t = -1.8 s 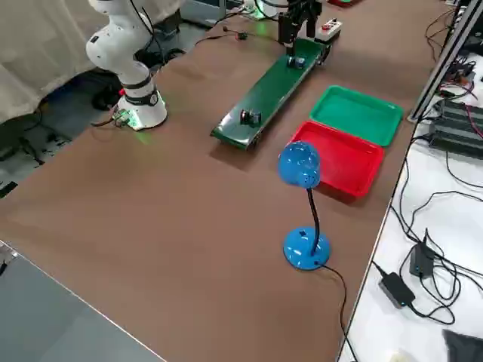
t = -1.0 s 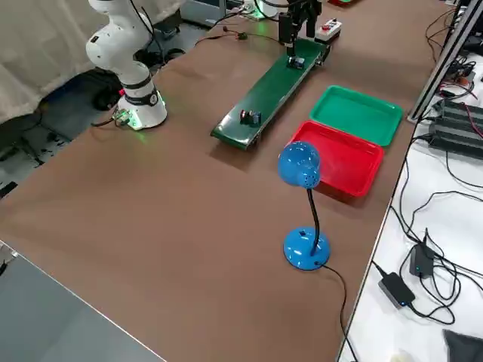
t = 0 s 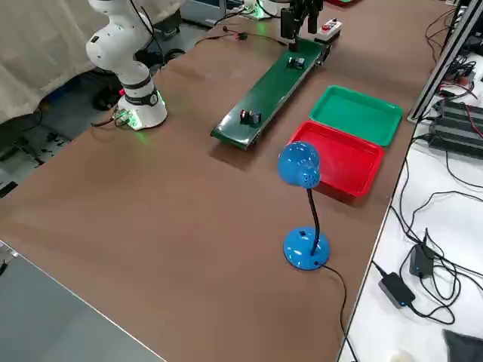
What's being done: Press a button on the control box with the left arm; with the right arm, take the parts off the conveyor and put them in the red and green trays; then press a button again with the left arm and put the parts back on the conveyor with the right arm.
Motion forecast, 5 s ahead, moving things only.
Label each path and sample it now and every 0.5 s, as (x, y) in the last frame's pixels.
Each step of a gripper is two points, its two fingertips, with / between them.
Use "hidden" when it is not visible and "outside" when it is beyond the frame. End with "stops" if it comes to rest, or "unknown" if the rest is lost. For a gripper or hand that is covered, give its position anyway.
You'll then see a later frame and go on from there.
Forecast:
robot's left gripper: outside outside (335, 12)/(335, 12) (331, 18)/(331, 18) (330, 22)/(330, 22) (328, 24)/(329, 24) (335, 14)/(335, 14) outside outside outside outside
robot's right gripper: (295, 51)/(312, 34) (295, 51)/(312, 34) (295, 51)/(312, 34) (295, 51)/(312, 34) (295, 51)/(312, 34) (295, 51)/(312, 34) (295, 51)/(312, 34) (292, 51)/(309, 34) (293, 73)/(304, 58) (281, 108)/(289, 92) (261, 124)/(267, 108)

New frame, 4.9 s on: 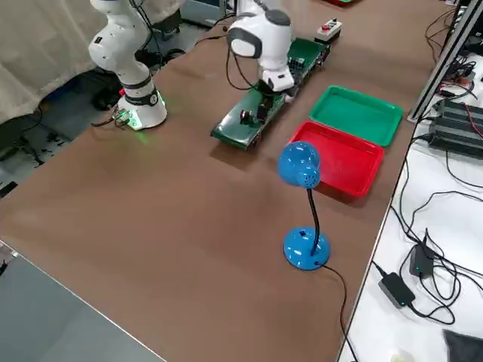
red-capped push button: (251, 118) (251, 118) (251, 118) (253, 116) (268, 111) (282, 105) (300, 124) (312, 147) (314, 153) (315, 156) (315, 157)
robot's right gripper: (264, 123)/(271, 107) (259, 119)/(264, 104) (256, 124)/(261, 109) (256, 124)/(260, 113) (256, 122)/(258, 117) (278, 109)/(280, 104) (312, 132)/(315, 126) (316, 155)/(319, 149) (320, 159)/(323, 152) (320, 160)/(323, 153) (323, 158)/(328, 145)

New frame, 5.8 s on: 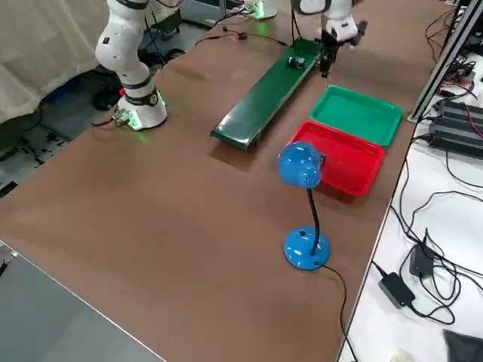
green-capped push button: (296, 63) (296, 63) (296, 63) (296, 63) (296, 63) (306, 66) (317, 69) (328, 86) (340, 103) (339, 108) (338, 113)
robot's right gripper: (325, 77)/(332, 63) (304, 55)/(313, 45) (293, 60)/(300, 51) (295, 65)/(302, 56) (297, 67)/(302, 60) (300, 66)/(303, 62) (319, 75)/(323, 70) (340, 96)/(345, 90) (342, 108)/(346, 102) (342, 116)/(346, 109) (341, 117)/(346, 111)

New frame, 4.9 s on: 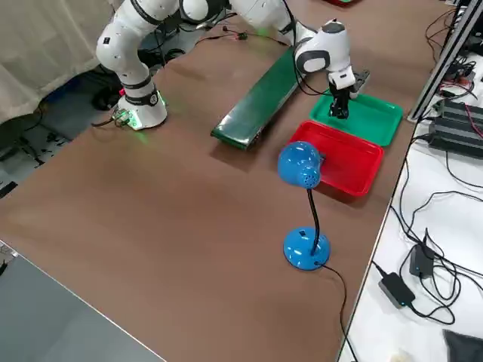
robot's left gripper: outside outside outside outside outside outside outside outside (343, 2)/(343, 1) (336, 14)/(336, 14) (333, 18)/(334, 17)
robot's right gripper: (341, 117)/(346, 111) (341, 118)/(346, 110) (344, 119)/(352, 107) (350, 113)/(362, 99) (330, 85)/(348, 70) (296, 53)/(316, 35) (293, 48)/(313, 30) (292, 51)/(309, 33) (288, 55)/(305, 37) stops

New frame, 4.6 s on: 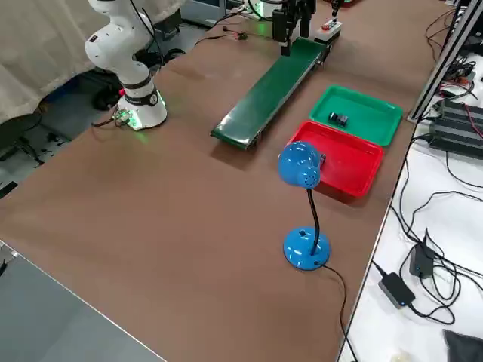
robot's left gripper: (335, 15)/(335, 15) (333, 18)/(333, 18) (333, 22)/(333, 22) (333, 22)/(333, 22) (344, 8)/(344, 8) outside outside outside outside stops
robot's right gripper: (288, 55)/(304, 38) (287, 55)/(304, 38) (287, 55)/(304, 38) (287, 57)/(303, 40) (285, 60)/(302, 43) (289, 66)/(303, 49) (306, 106)/(317, 87) (322, 138)/(330, 121) (327, 157)/(335, 139) (327, 166)/(334, 149) (319, 169)/(326, 152)

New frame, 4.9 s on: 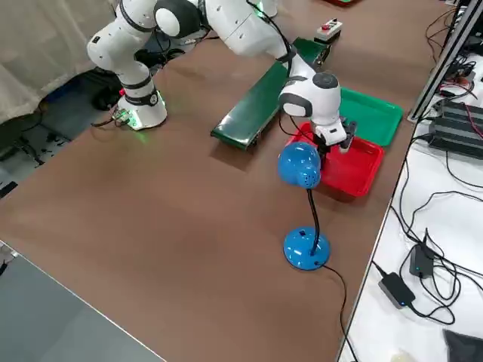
red-capped push button: (315, 158) (315, 158) (308, 142) (300, 126) (291, 113) (277, 114) (263, 115) (252, 116) (251, 119) stops
robot's right gripper: (321, 168)/(328, 152) (319, 165)/(323, 155) (313, 158)/(316, 152) (311, 138)/(314, 132) (288, 116)/(291, 110) (261, 118)/(265, 112) (254, 118)/(257, 113) (255, 123)/(258, 117) (254, 124)/(256, 119) (253, 126)/(260, 114) (292, 94)/(298, 78)

